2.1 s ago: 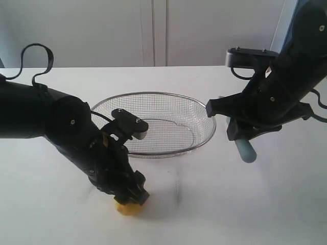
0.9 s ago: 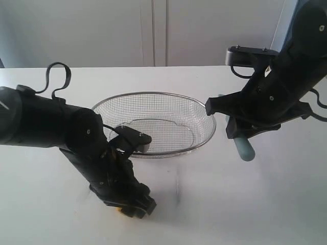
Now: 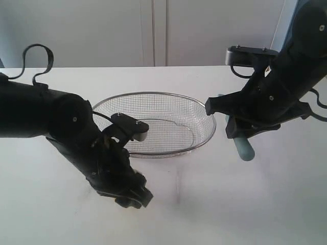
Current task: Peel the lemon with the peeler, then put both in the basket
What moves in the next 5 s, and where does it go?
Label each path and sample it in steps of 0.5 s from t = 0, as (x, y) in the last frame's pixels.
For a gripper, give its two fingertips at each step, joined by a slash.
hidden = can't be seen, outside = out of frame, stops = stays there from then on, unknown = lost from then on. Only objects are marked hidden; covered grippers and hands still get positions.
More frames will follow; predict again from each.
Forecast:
yellow lemon: (128, 183) (128, 165) (129, 147) (125, 126) (106, 85) (103, 64) stops
teal peeler: (237, 128) (237, 129) (238, 131) (239, 132) (238, 131) (216, 130) (175, 124) (147, 109) (142, 93) (142, 87) (139, 104)
robot's left gripper: (120, 191)/(148, 205) (115, 153)/(143, 169) (121, 139)/(148, 157) (115, 131)/(140, 151) (106, 96)/(125, 105) (111, 75)/(120, 82) (117, 73)/(122, 82) stops
robot's right gripper: (228, 135)/(242, 135) (228, 135)/(242, 135) (229, 138)/(243, 138) (230, 138)/(243, 138) (229, 137)/(243, 138) (211, 136)/(224, 137) (169, 131)/(180, 134) (134, 109)/(144, 116) (133, 99)/(143, 106) (134, 84)/(144, 92) (130, 106)/(139, 115)

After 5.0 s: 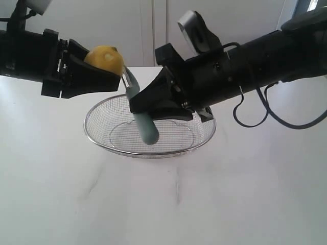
teal peeler: (139, 104) (141, 94) (143, 84) (143, 92) (139, 100) (140, 98) (146, 93) (150, 97) (140, 104) (139, 91) (145, 84)
robot's right gripper: (130, 106)/(139, 115) (130, 99)/(140, 107) (130, 84)/(140, 92) (136, 91)/(146, 98) (129, 106)/(139, 114) (127, 93)/(136, 102) (131, 83)/(141, 91) (141, 101)/(151, 108) (130, 105)/(139, 114) (130, 94)/(139, 103) (131, 78)/(141, 87)

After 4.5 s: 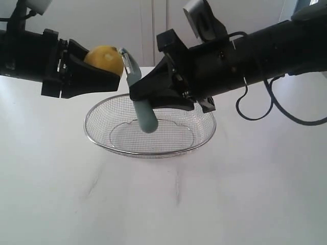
teal peeler: (139, 91) (145, 84) (151, 77) (175, 87) (186, 95) (185, 96) (183, 103) (181, 113) (178, 119) (176, 121) (175, 122)
robot's right gripper: (130, 94)/(139, 103) (131, 78)/(141, 87) (139, 78)/(149, 85) (170, 95)/(181, 98) (181, 100)/(192, 100) (183, 106)/(193, 105) (179, 107)/(188, 105) (179, 120)/(187, 117) (178, 124)/(186, 120) (175, 130)/(182, 126) (173, 128)/(181, 124)

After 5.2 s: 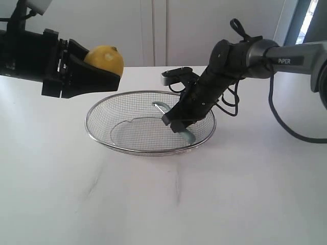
teal peeler: (174, 122) (175, 124) (171, 128) stops
robot's right gripper: (173, 131)/(180, 127) (173, 132)/(181, 129) (171, 134)/(182, 129) (171, 118)/(181, 113) (177, 115)/(177, 115) (178, 121)/(178, 121) (179, 118)/(179, 118) (183, 110)/(183, 110) (183, 108)/(183, 108) (213, 95)/(213, 95) (253, 84)/(253, 84)

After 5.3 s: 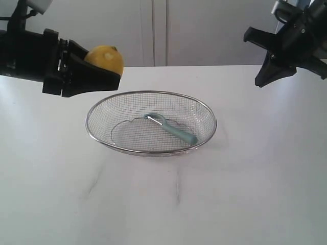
yellow lemon: (104, 63) (109, 77) (114, 90) (119, 104) (122, 113) (125, 120) (125, 121) stops
robot's left gripper: (115, 72)/(122, 82) (94, 72)/(109, 81) (103, 104)/(124, 117) (111, 105)/(130, 117) (117, 115)/(135, 126) (120, 121)/(138, 132) (120, 122)/(138, 134) (120, 122)/(138, 134) (120, 120)/(138, 132) (116, 112)/(139, 127) (114, 103)/(136, 114)

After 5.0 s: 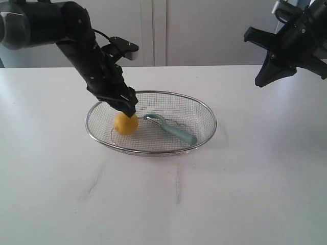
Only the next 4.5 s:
robot's left gripper: (114, 103)/(136, 114) (119, 108)/(121, 109) (93, 118)/(95, 118) (68, 120)/(69, 121) (46, 108)/(48, 109) (60, 98)/(62, 98) (36, 74)/(38, 74) (2, 46)/(5, 47) outside outside
robot's right gripper: (258, 84)/(258, 84) (258, 84)/(258, 84) (264, 86)/(264, 86) (276, 90)/(276, 90) stops

